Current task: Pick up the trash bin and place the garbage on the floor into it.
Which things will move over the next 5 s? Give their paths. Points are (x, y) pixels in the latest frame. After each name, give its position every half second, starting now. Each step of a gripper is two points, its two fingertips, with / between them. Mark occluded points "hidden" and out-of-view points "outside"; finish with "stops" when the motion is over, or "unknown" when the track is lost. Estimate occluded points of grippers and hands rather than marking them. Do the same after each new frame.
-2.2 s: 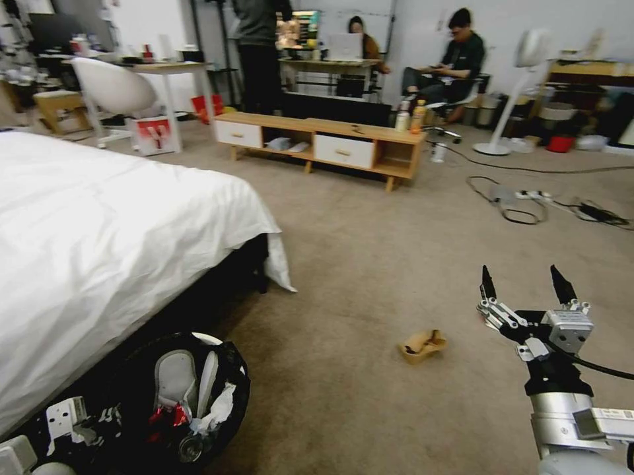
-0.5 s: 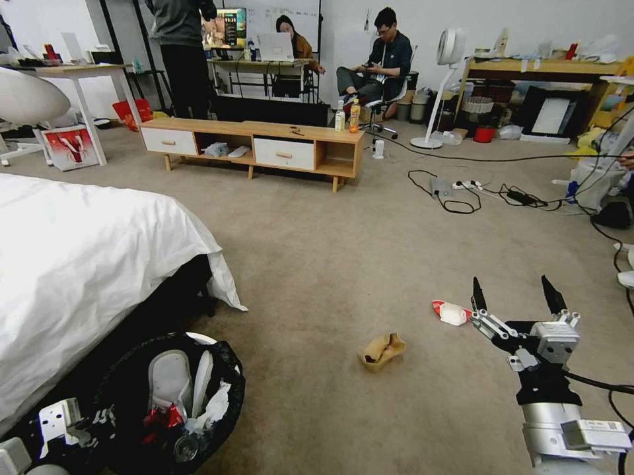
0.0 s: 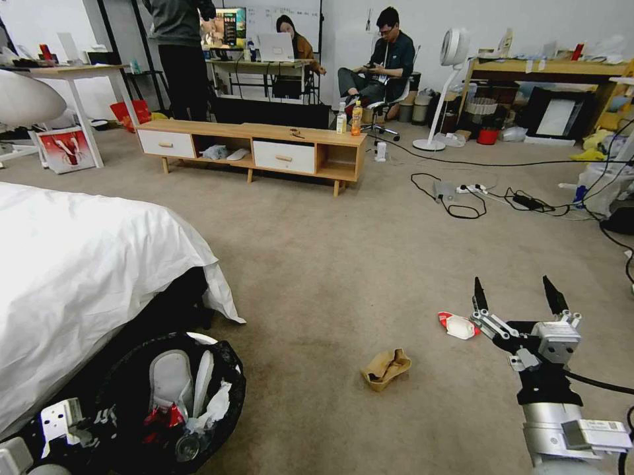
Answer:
trash bin with black liner: (170, 405) (171, 406) (171, 406) (170, 405) (169, 404) (167, 404) (166, 405) (165, 406) (162, 408) (159, 413) (157, 416)
brown paper bag: (386, 369) (383, 369) (362, 365) (356, 370) (350, 375) (346, 380) (347, 387) (349, 393) (350, 398) stops
red and white paper container: (459, 325) (456, 325) (430, 316) (424, 317) (419, 319) (414, 321) (416, 326) (418, 330) stops
robot's left gripper: (113, 401)/(114, 401) (114, 401)/(115, 401) (114, 402)/(115, 401) (112, 401)/(113, 400) (110, 400)/(111, 400) (110, 400)/(111, 400) (111, 400)/(112, 400) (111, 401)/(112, 400) (105, 405)/(107, 405) (100, 412)/(101, 412) (100, 418)/(101, 417)
robot's right gripper: (545, 284)/(478, 283) (545, 284)/(477, 284) (545, 285)/(478, 284) (545, 287)/(477, 286) (542, 289)/(475, 289) (542, 289)/(474, 289) (541, 288)/(473, 290) (535, 285)/(469, 287) (457, 323)/(412, 313) (407, 358)/(369, 344) (391, 391)/(357, 373)

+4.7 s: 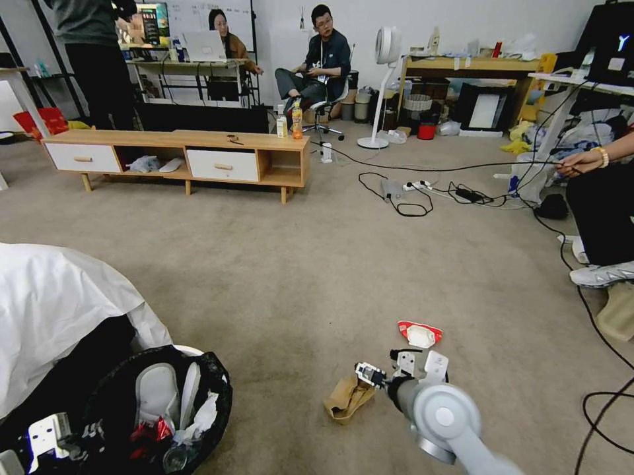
robot's right gripper: (393, 378)/(357, 362) (391, 395)/(358, 376) (381, 407)/(349, 388) (375, 409)/(344, 391) (373, 410)/(342, 393) (368, 410)/(338, 394) (365, 412)/(335, 396) (368, 416)/(337, 401) (364, 416)/(335, 402) (359, 413)/(339, 403) (353, 411)/(345, 407)

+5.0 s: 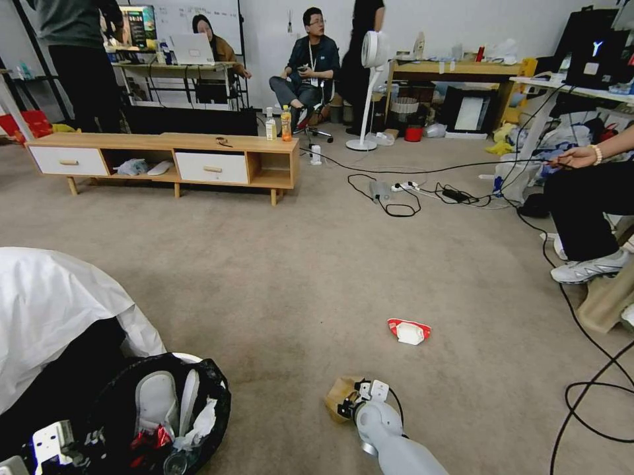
trash bin with black liner: (157, 420) (157, 419) (163, 410) (164, 397) (168, 390) (172, 386) (172, 384) (173, 382) (176, 380) (179, 380) (182, 382)
brown paper bag: (348, 399) (350, 400) (358, 378) (364, 327) (332, 264) (267, 233) (223, 284) (178, 335) (178, 360) (190, 368) (189, 373)
robot's left gripper: (100, 425)/(102, 424) (102, 423)/(103, 423) (108, 413)/(109, 412) (107, 398)/(108, 397) (112, 388)/(113, 388) (117, 385)/(118, 384) (120, 380)/(121, 379) (123, 377)/(124, 377) (124, 377)/(125, 376) stops
robot's right gripper: (353, 411)/(345, 407) (349, 410)/(349, 410) (358, 388)/(358, 388) (376, 335)/(376, 335) (329, 250)/(329, 250) (250, 230)/(250, 230) (160, 283)/(160, 284) (160, 353)/(160, 354) (191, 366)/(191, 366) (201, 373)/(201, 373) (200, 378)/(200, 378)

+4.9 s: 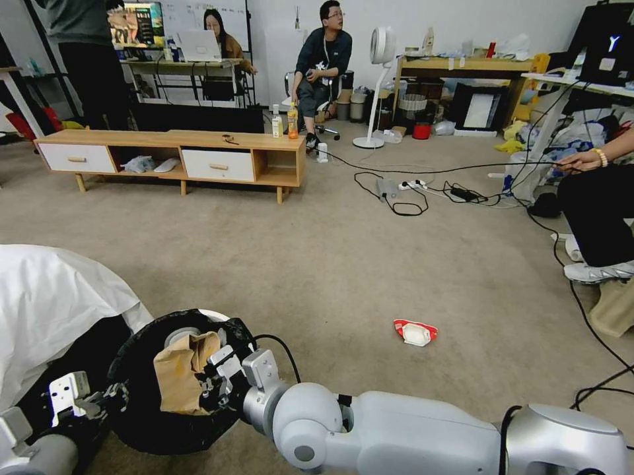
trash bin with black liner: (180, 382) (186, 384) (182, 383) (182, 385) (178, 388) (173, 395) (176, 400) (181, 400) stops
brown paper bag: (189, 373) (189, 371) (193, 376) (193, 379) (189, 384) (183, 389) (186, 392) (191, 392) stops
red and white paper container: (415, 332) (415, 332) (415, 332) (415, 332) (415, 332) hidden (415, 332) (415, 332) (415, 332) (410, 331) (371, 323)
robot's left gripper: (128, 376)/(129, 375) (131, 377)/(132, 376) (129, 378)/(130, 378) (128, 380)/(129, 380) (124, 385)/(125, 384) (117, 392)/(118, 392) (120, 397)/(121, 397) (128, 398)/(129, 398) stops
robot's right gripper: (199, 378)/(199, 378) (208, 373)/(199, 379) (220, 356)/(187, 377) (225, 335)/(180, 363) (245, 298)/(197, 319) (352, 226)/(308, 231) (520, 205)/(461, 203) (549, 262)/(482, 260) (544, 288)/(476, 286) (543, 295)/(475, 293) (543, 295)/(475, 292)

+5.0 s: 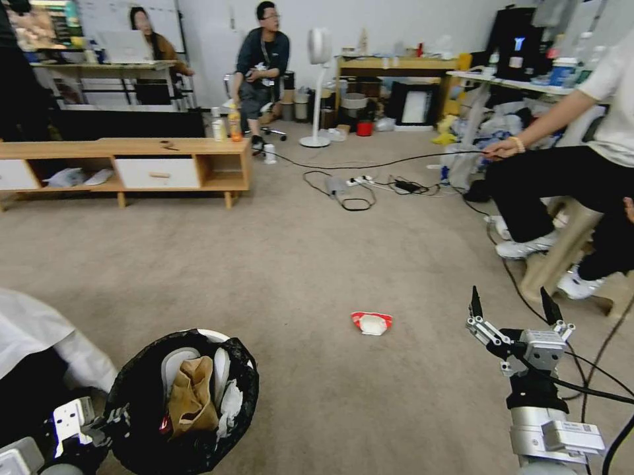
red and white paper container: (371, 323) (366, 322) (362, 322) (365, 341) (370, 366) (372, 384) (373, 392) (374, 398) stops
robot's left gripper: (127, 400)/(128, 399) (125, 401)/(126, 401) (124, 402)/(125, 401) (125, 401)/(126, 401) (125, 401)/(126, 401) (124, 402)/(125, 401) (124, 402)/(125, 402) (124, 402)/(125, 402) (120, 404)/(121, 404) (116, 409)/(117, 409) (119, 409)/(120, 409)
robot's right gripper: (543, 295)/(475, 292) (539, 294)/(472, 292) (534, 295)/(469, 293) (533, 297)/(468, 295) (534, 297)/(469, 295) (533, 297)/(468, 295) (532, 297)/(468, 296) (530, 297)/(466, 296) (488, 287)/(434, 292) (405, 312)/(366, 325) (394, 341)/(368, 369)

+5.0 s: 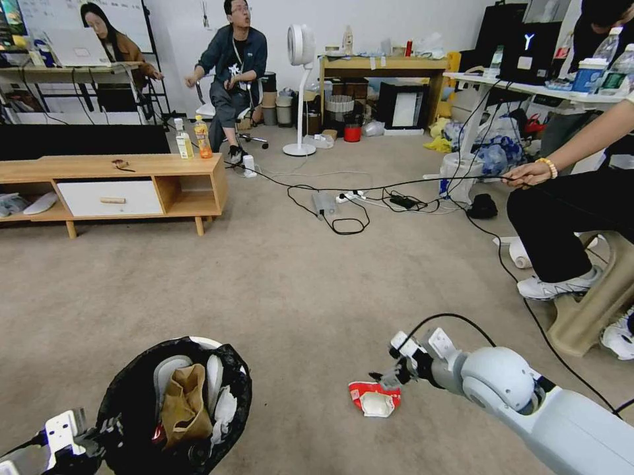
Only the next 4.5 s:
trash bin with black liner: (174, 409) (178, 409) (179, 411) (179, 413) (179, 415) stops
brown paper bag: (186, 405) (189, 405) (190, 407) (190, 410) (190, 413) (189, 415) (187, 416) (187, 416) (190, 417) (193, 417)
robot's left gripper: (119, 409)/(120, 409) (124, 409)/(125, 409) (126, 411)/(127, 410) (126, 413)/(127, 413) (128, 417)/(129, 416) (127, 420)/(127, 420) (126, 420)/(127, 420) (126, 421)/(127, 421) (129, 421)/(130, 420) (131, 421)/(132, 421)
robot's right gripper: (394, 341)/(368, 369) (413, 360)/(394, 392) (411, 371)/(392, 402) (403, 377)/(384, 406) (405, 381)/(386, 409) (402, 378)/(383, 405) (389, 376)/(371, 402) (380, 382)/(362, 407) (380, 393)/(369, 409) (379, 403)/(378, 405)

